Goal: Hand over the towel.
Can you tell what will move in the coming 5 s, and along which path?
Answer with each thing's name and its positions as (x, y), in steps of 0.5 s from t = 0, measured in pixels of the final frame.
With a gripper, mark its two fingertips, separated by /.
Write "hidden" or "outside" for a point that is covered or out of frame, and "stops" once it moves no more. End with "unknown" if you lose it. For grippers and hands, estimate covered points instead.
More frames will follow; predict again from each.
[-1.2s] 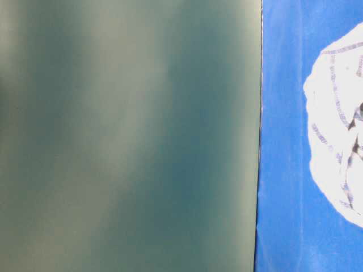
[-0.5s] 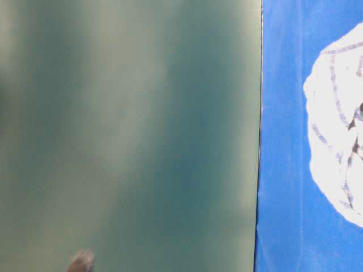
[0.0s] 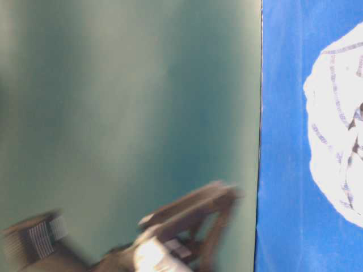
white towel with blue stripes: (345, 126) (344, 126) (343, 126) (229, 151) (116, 177) (120, 175) (119, 176) (109, 208) (107, 228) (131, 204) (131, 120)
left gripper: (221, 182)/(240, 192) (283, 178)/(299, 185) (345, 175)/(356, 179) (202, 196)/(213, 200) (60, 216)/(70, 220) (64, 215)/(74, 218) (63, 214)/(74, 218) (57, 216)/(68, 220) (53, 220)/(64, 223) (56, 228)/(65, 231) (40, 269)/(47, 270)
right gripper: outside outside outside outside outside (81, 7)/(94, 5) (105, 146)/(121, 142) (118, 200)/(122, 189) (131, 234)/(125, 217) (143, 194)/(137, 180) (138, 103)/(133, 91)

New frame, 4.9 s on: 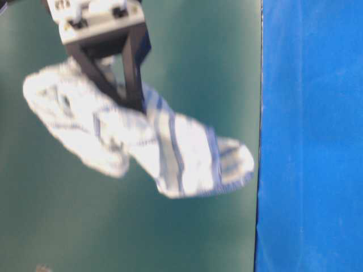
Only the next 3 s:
white towel with blue stripes: (133, 131) (181, 121) (247, 132) (295, 140) (318, 152) (322, 168) (327, 183)
right gripper: (140, 114)/(134, 102) (185, 105)/(180, 95) (256, 118)/(251, 108) (320, 124)/(315, 114) (304, 117)/(302, 108) (234, 101)/(235, 93) (163, 85)/(168, 79)

